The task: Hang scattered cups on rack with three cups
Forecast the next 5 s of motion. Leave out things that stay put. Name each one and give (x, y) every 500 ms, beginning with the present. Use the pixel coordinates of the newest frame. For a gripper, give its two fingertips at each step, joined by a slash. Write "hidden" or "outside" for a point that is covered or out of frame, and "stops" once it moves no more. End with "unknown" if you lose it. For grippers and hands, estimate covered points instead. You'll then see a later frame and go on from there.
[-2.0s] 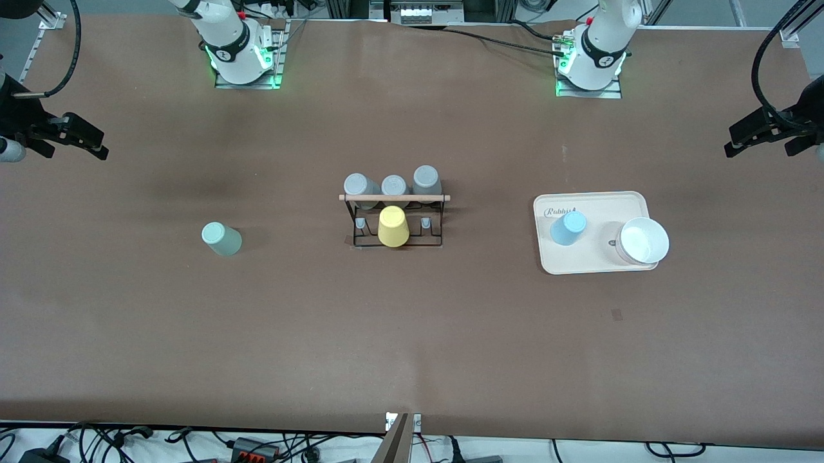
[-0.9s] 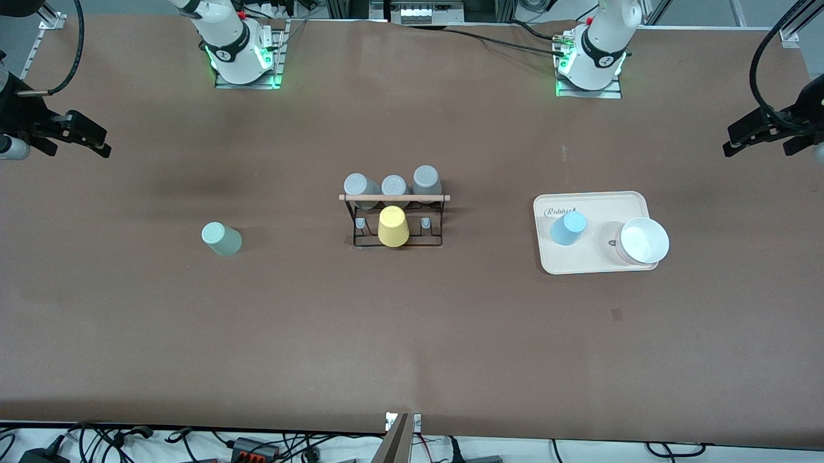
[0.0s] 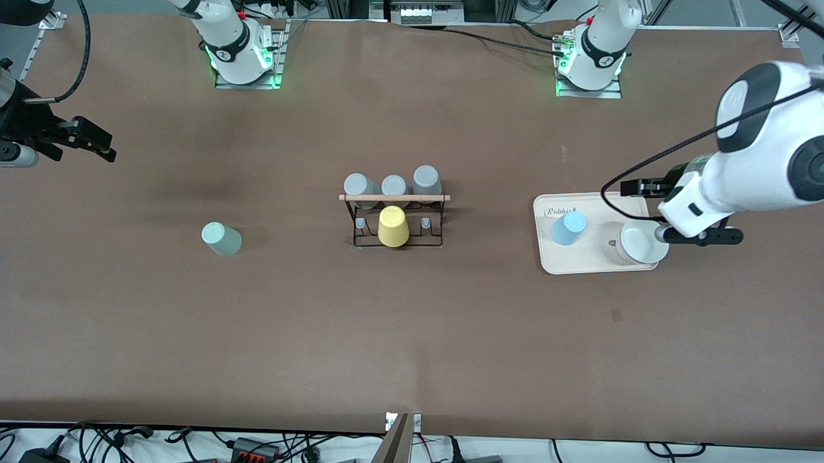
light blue cup: (568, 228) (568, 228) (568, 228) (568, 228) (568, 229) (572, 245) (526, 237) (458, 225) (427, 226) stops
robot's left gripper: (625, 191)/(670, 192) (584, 218)/(623, 218) (564, 224)/(599, 222) (558, 222)/(587, 220) (561, 222)/(583, 221) (567, 237)/(590, 233) (522, 228)/(547, 219) (449, 215)/(473, 203) (413, 220)/(436, 207) stops
robot's right gripper: (69, 162)/(117, 163) (72, 165)/(119, 166) (72, 166)/(120, 166) (71, 166)/(119, 166) (71, 166)/(119, 166) (71, 166)/(119, 166) (81, 170)/(128, 169) (86, 175)/(133, 174) stops

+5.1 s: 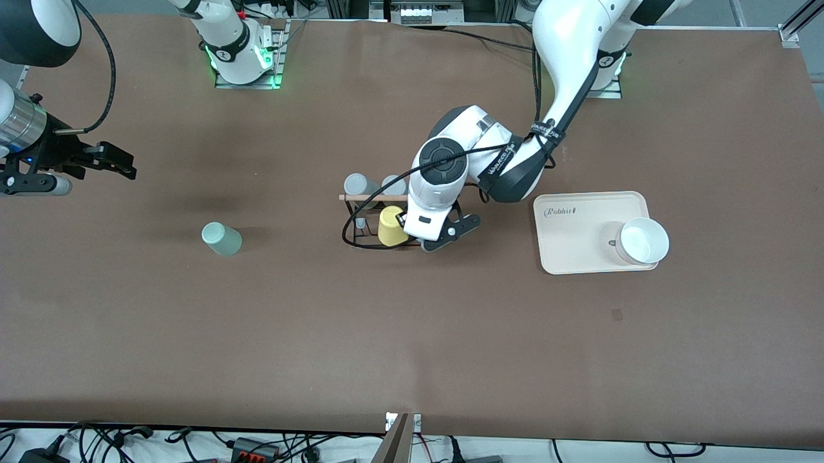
mint green cup: (221, 238) (221, 238) (221, 238) (221, 238) (221, 238) (221, 238) (221, 238) (221, 238) (234, 237) (271, 232) (308, 228)
robot's left gripper: (413, 222)/(434, 211) (411, 224)/(435, 211) (429, 226)/(463, 206) (506, 235)/(543, 213) (594, 217)/(637, 202) (696, 182)/(746, 179) (721, 169)/(775, 170) (728, 161)/(783, 162) (742, 143)/(801, 144) (734, 152)/(791, 152) (731, 153)/(788, 154)
robot's right gripper: (91, 180)/(137, 179) (94, 181)/(139, 181) (103, 188)/(147, 187) (131, 203)/(174, 200) (162, 230)/(201, 227) (185, 245)/(221, 242) (195, 245)/(230, 244) (202, 242)/(235, 241) (208, 240)/(232, 239) (218, 246)/(244, 244) (291, 226)/(319, 228)

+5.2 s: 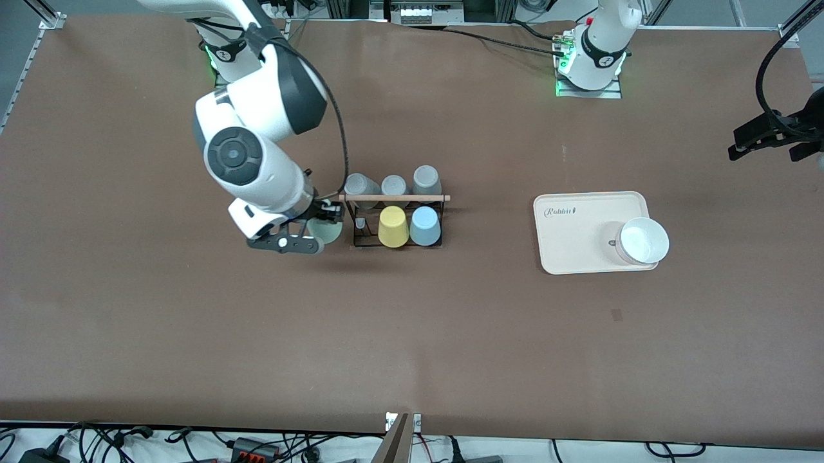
mint green cup: (324, 226) (352, 224) (360, 224) stops
robot's left gripper: (733, 155)/(790, 156) (733, 155)/(790, 156) (733, 155)/(790, 156) (733, 155)/(790, 156) (733, 155)/(790, 156) (733, 156)/(790, 156) (741, 156)/(798, 156) (758, 156)/(817, 155) (756, 144)/(815, 144) (749, 144)/(807, 144) (747, 144)/(805, 144)
robot's right gripper: (308, 218)/(336, 220) (338, 214)/(365, 219) (346, 214)/(372, 219) (350, 223)/(375, 228) (334, 226)/(370, 235) (246, 237)/(287, 250) (114, 239)/(157, 251) (37, 240)/(86, 246) (49, 212)/(97, 217) (58, 191)/(105, 195) (56, 186)/(105, 186)

